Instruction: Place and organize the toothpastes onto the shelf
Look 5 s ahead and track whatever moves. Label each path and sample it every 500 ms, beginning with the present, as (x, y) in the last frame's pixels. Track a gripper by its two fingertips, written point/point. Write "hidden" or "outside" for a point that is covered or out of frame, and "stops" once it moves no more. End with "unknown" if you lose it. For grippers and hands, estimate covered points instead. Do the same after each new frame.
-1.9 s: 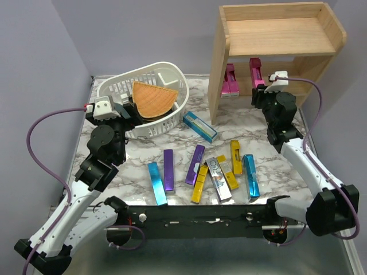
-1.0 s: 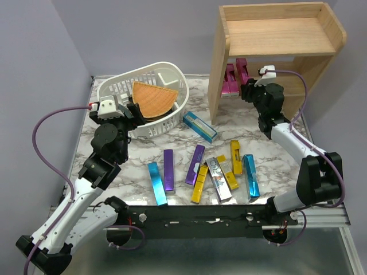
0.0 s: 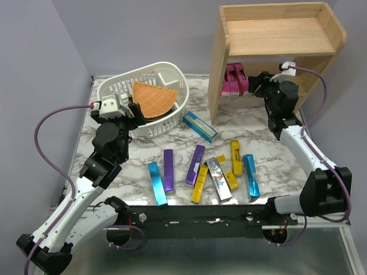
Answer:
robot's left gripper: (114, 108)/(137, 103) (116, 108)/(139, 104) (117, 107)/(140, 104) (117, 107)/(141, 104) (118, 107)/(141, 104) (117, 107)/(140, 104) (120, 107)/(143, 104) (136, 115)/(158, 114) (153, 139)/(172, 137) (160, 149)/(178, 148) (161, 154)/(179, 152)
robot's right gripper: (250, 77)/(260, 79) (248, 81)/(256, 85) (245, 79)/(250, 82) (241, 80)/(245, 82) (241, 80)/(245, 83) (250, 76)/(259, 80) (238, 112)/(251, 116) (211, 146)/(226, 144) (209, 150)/(224, 146) (210, 149)/(225, 145) (207, 153)/(222, 148)

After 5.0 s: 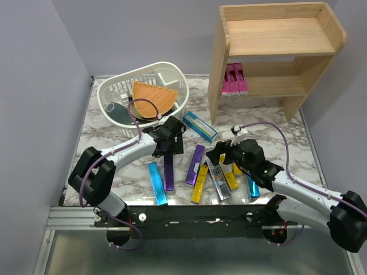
purple and silver toothpaste box: (195, 165) (195, 165) (195, 165) (191, 167) (192, 163) (194, 156) (197, 149) (199, 146) (203, 141) (235, 115) (266, 92)
robot's left gripper: (161, 154)/(179, 152) (177, 148)/(196, 148) (190, 150)/(207, 152) (194, 155)/(202, 156) (184, 139)/(191, 138) (182, 136)/(187, 132) (184, 131)/(187, 126) (186, 130)/(189, 126) (179, 132)/(186, 121) (127, 107)/(146, 98) (124, 114)/(146, 111)
robot's right gripper: (207, 153)/(222, 148) (210, 149)/(225, 145) (213, 148)/(229, 145) (213, 148)/(229, 145) (210, 151)/(224, 146) (202, 161)/(212, 149) (196, 165)/(206, 154) (197, 160)/(206, 153) (204, 156)/(212, 151) (224, 138)/(235, 135) (258, 103)/(271, 105)

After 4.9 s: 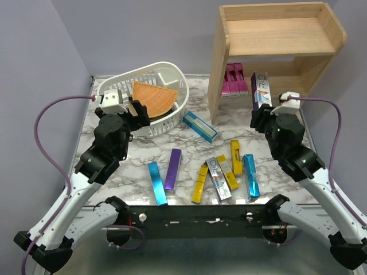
purple and silver toothpaste box: (261, 95) (284, 82) (291, 79) (294, 80) (296, 79) (296, 78) stops
robot's left gripper: (122, 110)/(145, 106) (119, 113)/(141, 111) (120, 113)/(143, 111) (118, 114)/(141, 112) (116, 114)/(139, 111) (115, 113)/(138, 111) stops
robot's right gripper: (253, 110)/(265, 112) (277, 94)/(288, 97) (284, 94)/(295, 95) (288, 90)/(303, 91) (295, 88)/(307, 89) (295, 85)/(308, 87) (299, 85)/(313, 88) (300, 84)/(317, 90) (300, 86)/(319, 93) (308, 80)/(329, 91) (254, 119)/(271, 126)

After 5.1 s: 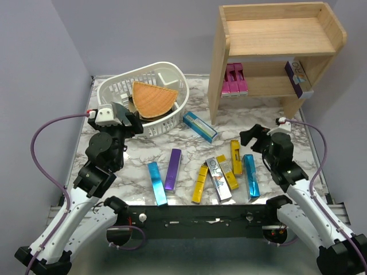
purple and silver toothpaste box: (218, 179) (218, 179) (218, 179) (218, 179) (224, 165) (230, 151) (236, 136) (263, 103) (277, 83) (278, 76) (274, 79)
robot's left gripper: (114, 114)/(137, 111) (139, 121)/(159, 122) (148, 134)/(167, 135) (142, 133)/(162, 135) (139, 133)/(159, 134) (137, 132)/(157, 133) (135, 109)/(157, 109) (130, 106)/(153, 105) (121, 107)/(144, 105) stops
robot's right gripper: (242, 132)/(258, 137) (225, 154)/(239, 155) (218, 182)/(232, 180) (220, 199)/(236, 195) (215, 197)/(228, 192) (214, 191)/(224, 187) (231, 157)/(242, 155) (259, 120)/(271, 121) (267, 96)/(279, 98) (266, 91)/(278, 93) (267, 89)/(281, 90)

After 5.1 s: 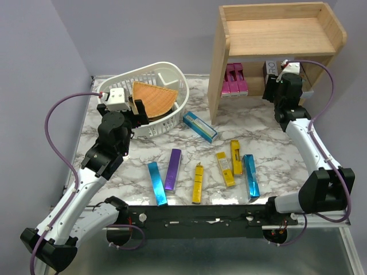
purple and silver toothpaste box: (273, 79) (282, 78) (287, 78) stops
purple and silver toothpaste box: (173, 170) (173, 170) (173, 170) (173, 170) (173, 170) (173, 170) (173, 170) (173, 170) (178, 169) (177, 149) (181, 142)
robot's left gripper: (119, 107)/(142, 105) (120, 107)/(143, 105) (120, 107)/(143, 105) (120, 107)/(143, 105) (126, 108)/(149, 107) (153, 130)/(172, 131) (164, 152)/(182, 153) (168, 161)/(183, 163) (177, 162)/(184, 162) (173, 141)/(181, 139) (177, 135)/(184, 132)
robot's right gripper: (268, 88)/(281, 90) (282, 88)/(294, 89) (289, 85)/(304, 88) (289, 85)/(306, 89) (278, 98)/(295, 103) (242, 127)/(256, 130) (227, 136)/(239, 136) (220, 141)/(233, 139) (215, 145)/(227, 141) (194, 160)/(206, 148) (182, 170)/(194, 155)

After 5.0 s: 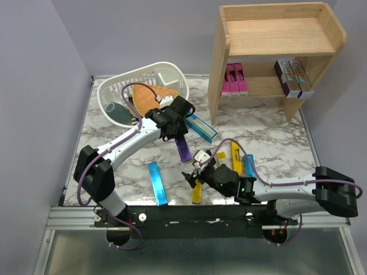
purple and silver toothpaste box: (181, 142) (184, 142) (185, 142) (190, 140) (218, 134) (248, 123) (271, 104) (279, 88) (274, 88) (275, 84) (275, 84)
robot's left gripper: (176, 135)/(184, 132) (181, 135)/(188, 132) (180, 136)/(189, 131) (157, 114)/(175, 105) (120, 103)/(142, 97) (119, 105)/(142, 100) (121, 105)/(143, 100) (125, 106)/(147, 103) stops
robot's right gripper: (182, 171)/(194, 155) (180, 161)/(193, 149) (185, 155)/(193, 150) (189, 156)/(197, 151) (218, 148)/(226, 145) (248, 133)/(257, 132) (268, 113)/(278, 115) (273, 97)/(279, 101) (273, 95)/(275, 100) (277, 89)/(276, 95) (275, 87)/(274, 101)

